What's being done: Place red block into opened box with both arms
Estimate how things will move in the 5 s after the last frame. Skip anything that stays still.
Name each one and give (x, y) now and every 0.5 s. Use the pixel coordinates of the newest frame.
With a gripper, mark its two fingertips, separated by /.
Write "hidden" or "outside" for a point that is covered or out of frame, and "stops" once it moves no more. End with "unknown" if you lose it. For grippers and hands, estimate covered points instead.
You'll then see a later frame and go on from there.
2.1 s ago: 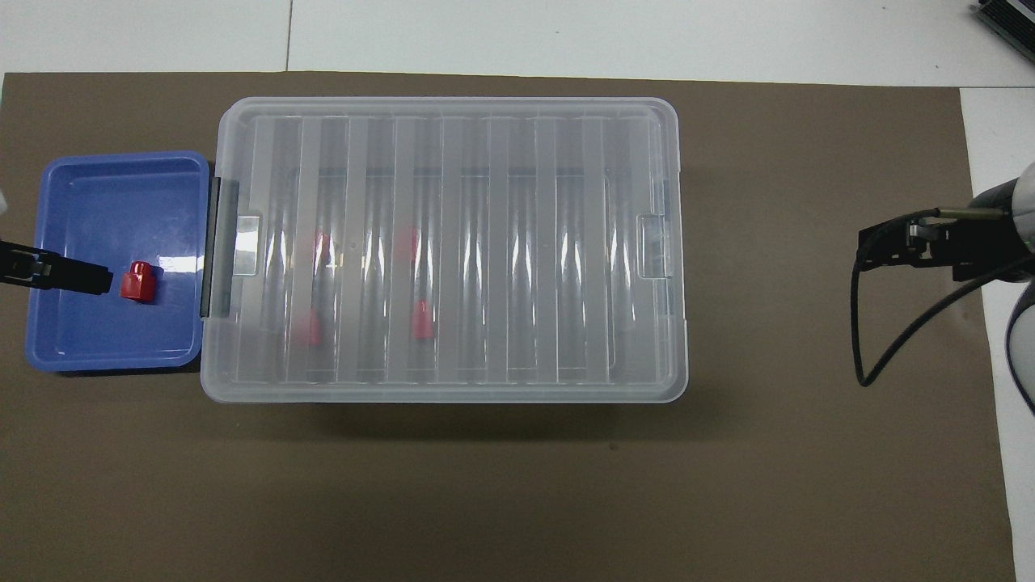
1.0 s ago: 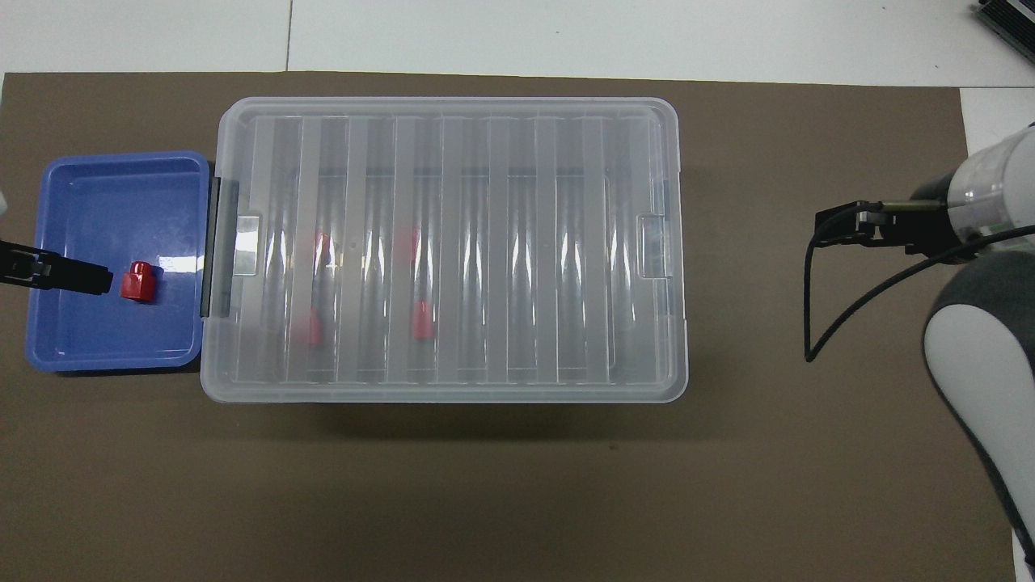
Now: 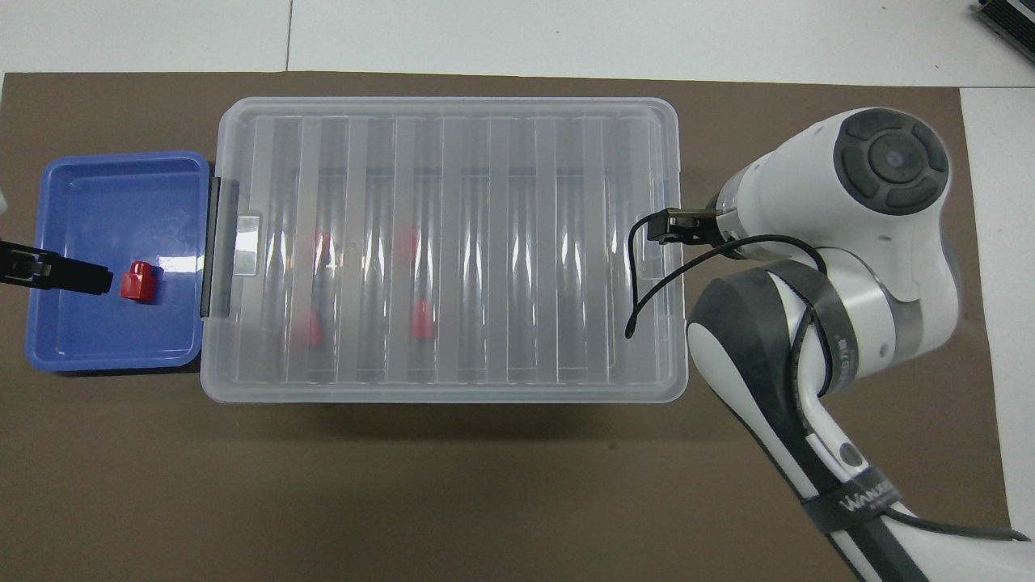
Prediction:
clear ribbed plastic lid: (448, 249) (448, 249) (480, 249) (534, 249) (554, 249) (595, 250) (616, 251) (628, 251) stops
robot's left gripper: (99, 279)/(14, 264) (99, 279)/(14, 264) (99, 279)/(14, 264) (105, 279)/(20, 263) (71, 276)/outside (89, 258)/(15, 259) (149, 287)/(87, 287) (158, 296)/(101, 290) (170, 291)/(114, 284) (164, 289)/(129, 285) (155, 286)/(134, 283)
robot's right gripper: (742, 239)/(672, 234) (731, 256)/(663, 256) (764, 250)/(696, 255) (824, 243)/(755, 256) (853, 240)/(784, 255) (886, 237)/(818, 257) (909, 236)/(842, 258) (919, 238)/(853, 260) (916, 235)/(841, 247) (910, 235)/(828, 230) (940, 232)/(853, 224)

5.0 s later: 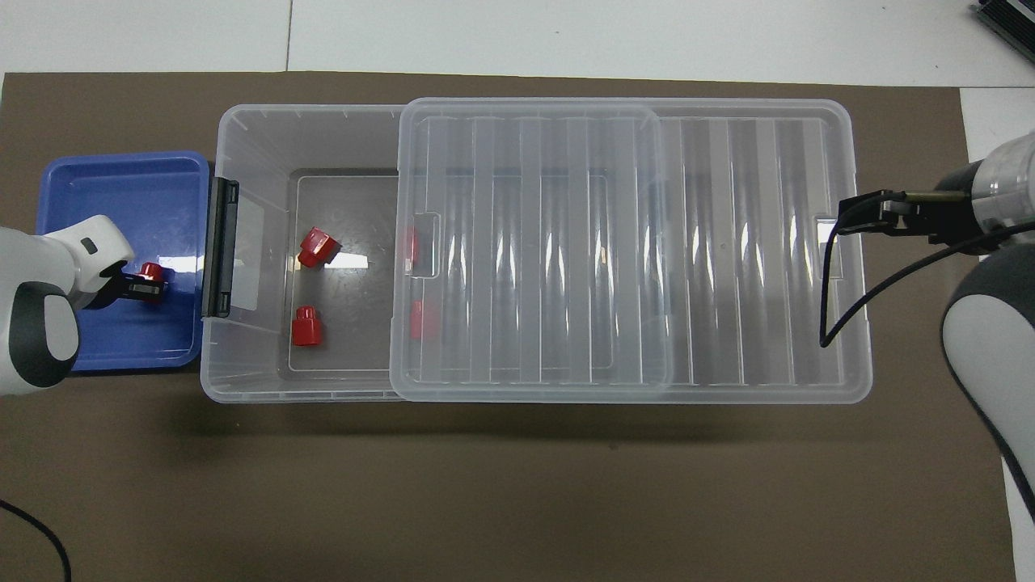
small red block: (149, 281) (125, 261) (222, 223) (315, 217) (358, 272) (363, 291) stops
robot's left gripper: (156, 287)/(136, 284) (121, 246)/(98, 245) (245, 217)/(219, 225) (343, 220)/(321, 229) (370, 276)/(349, 282) (369, 295)/(349, 300) (372, 291)/(352, 296) (380, 289)/(338, 299) (368, 271)/(322, 282) (276, 250)/(215, 258) (111, 253)/(22, 252)
robot's right gripper: (939, 232)/(852, 224) (956, 239)/(868, 229) (971, 258)/(878, 247) (980, 251)/(883, 242) (966, 263)/(872, 254) (960, 267)/(866, 259) (963, 263)/(869, 254) (950, 253)/(886, 245) (923, 241)/(923, 241) (914, 232)/(914, 232) (896, 233)/(895, 233)

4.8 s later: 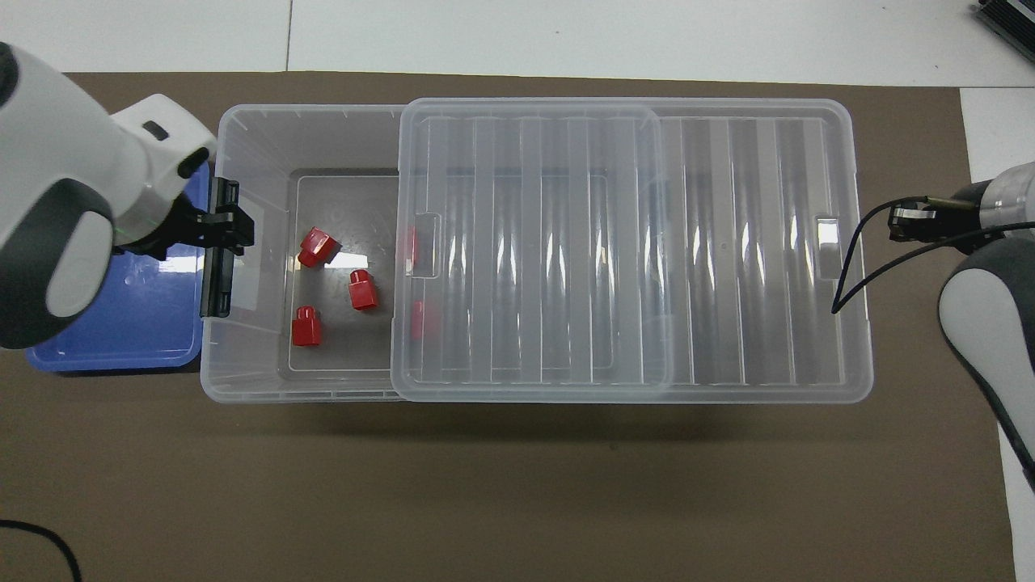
clear ribbed plastic lid: (629, 251) (629, 251) (605, 251) (563, 251) (527, 251) (488, 251) (463, 251) (456, 251) stops
robot's left gripper: (144, 248)/(59, 250) (110, 254)/(20, 253) (83, 283)/outside (66, 292)/outside stops
robot's right gripper: (901, 231)/(900, 231) (882, 235)/(881, 235) (853, 235)/(852, 235) (803, 238)/(802, 238) (760, 247)/(759, 247) (722, 256)/(721, 256) (709, 260)/(708, 260) (701, 262)/(700, 262) (697, 263)/(696, 263) (722, 267)/(721, 267) (811, 271)/(782, 270)

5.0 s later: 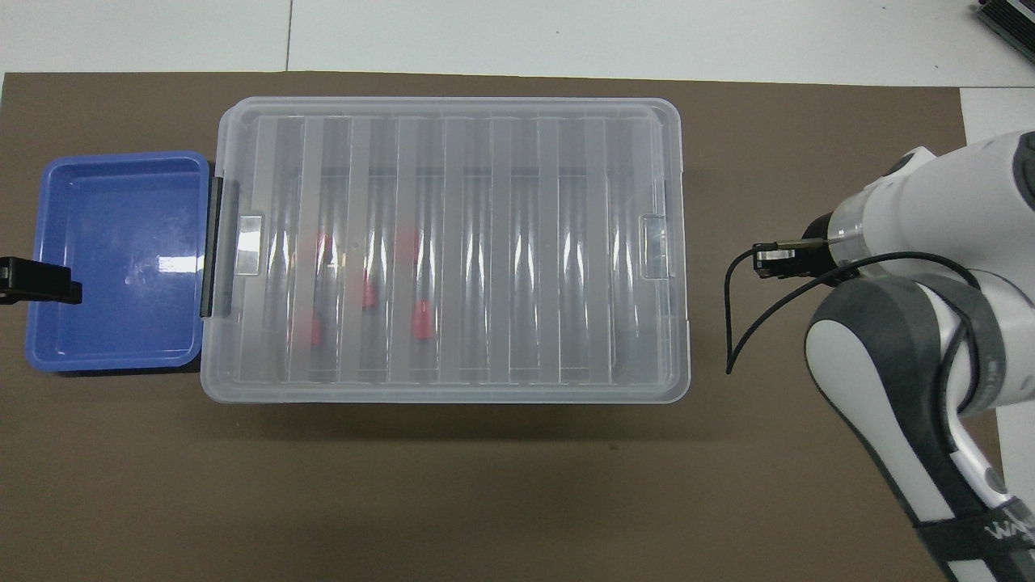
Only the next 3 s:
robot's right gripper: (817, 272)/(783, 270) (900, 264)/(817, 260) (955, 267)/(860, 262) (964, 284)/(867, 279) (974, 295)/(877, 288) (974, 295)/(877, 288) (965, 296)/(870, 288)

